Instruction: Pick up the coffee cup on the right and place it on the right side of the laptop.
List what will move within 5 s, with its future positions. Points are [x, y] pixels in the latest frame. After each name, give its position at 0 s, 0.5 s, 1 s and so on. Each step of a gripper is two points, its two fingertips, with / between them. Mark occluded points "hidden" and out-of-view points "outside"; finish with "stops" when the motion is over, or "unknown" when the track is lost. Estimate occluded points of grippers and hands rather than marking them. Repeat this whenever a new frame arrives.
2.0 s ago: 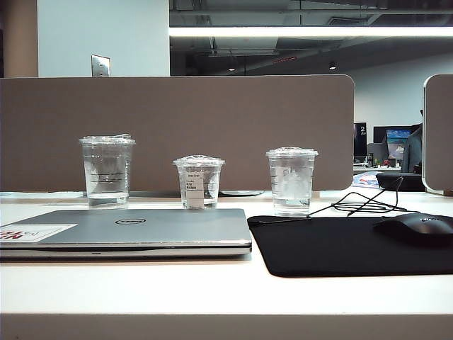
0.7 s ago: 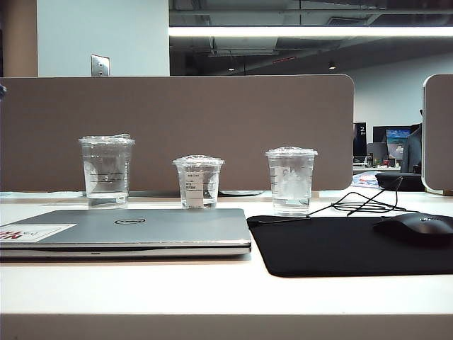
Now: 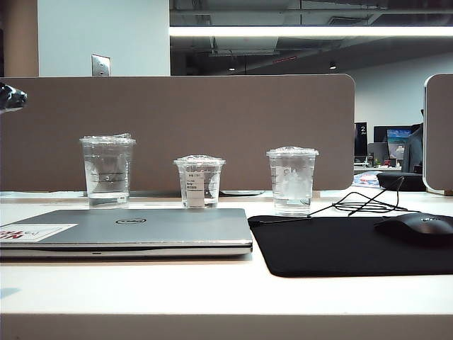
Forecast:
clear lidded cup with logo: [292, 181] [292, 181] [292, 181] [292, 181] [291, 181] [287, 181] [281, 180] [281, 180] [283, 170] [292, 141] [316, 132]
robot's left gripper: [5, 98]/[5, 98] [5, 98]/[5, 98] [5, 98]/[5, 98] [5, 98]/[5, 98] [5, 107]/[5, 107] stops
robot's right gripper: outside outside [351, 129]/[389, 136] [298, 187]/[328, 188] [282, 191]/[311, 191] [271, 202]/[300, 200] [267, 197]/[295, 195] [270, 195]/[292, 193] [270, 192]/[292, 192] [275, 153]/[297, 153] [300, 142]/[326, 144]

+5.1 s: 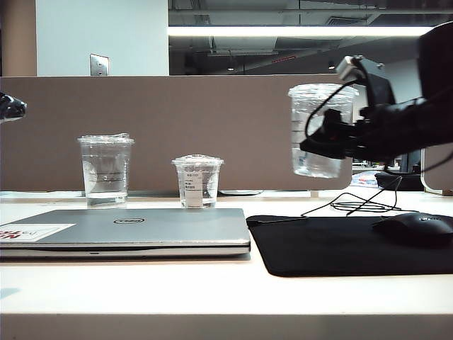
clear lidded cup with logo: [321, 130] [316, 155] [316, 169] [315, 185] [315, 190] stops
robot's left gripper: [5, 108]/[5, 108] [5, 108]/[5, 108] [5, 108]/[5, 108] [5, 108]/[5, 108] [5, 108]/[5, 108] [5, 108]/[5, 108] [4, 109]/[4, 109] outside outside outside outside
robot's right gripper: [304, 145]/[330, 148] [299, 171]/[328, 174] [301, 195]/[332, 194] [299, 205]/[329, 203] [295, 203]/[334, 201] [315, 209]/[358, 207] [358, 159]/[407, 169] [387, 69]/[387, 69] [389, 37]/[389, 37] [377, 20]/[377, 20] [372, 20]/[372, 20]

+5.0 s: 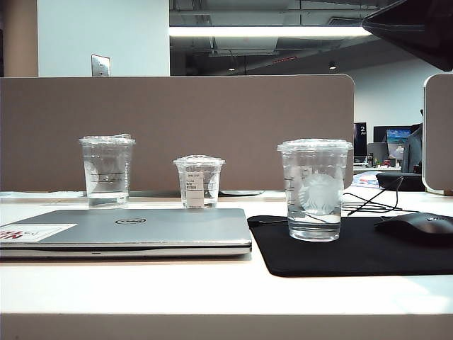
robot's right gripper: [372, 20]/[372, 20] [372, 22]/[372, 22] outside outside outside outside outside outside outside stops

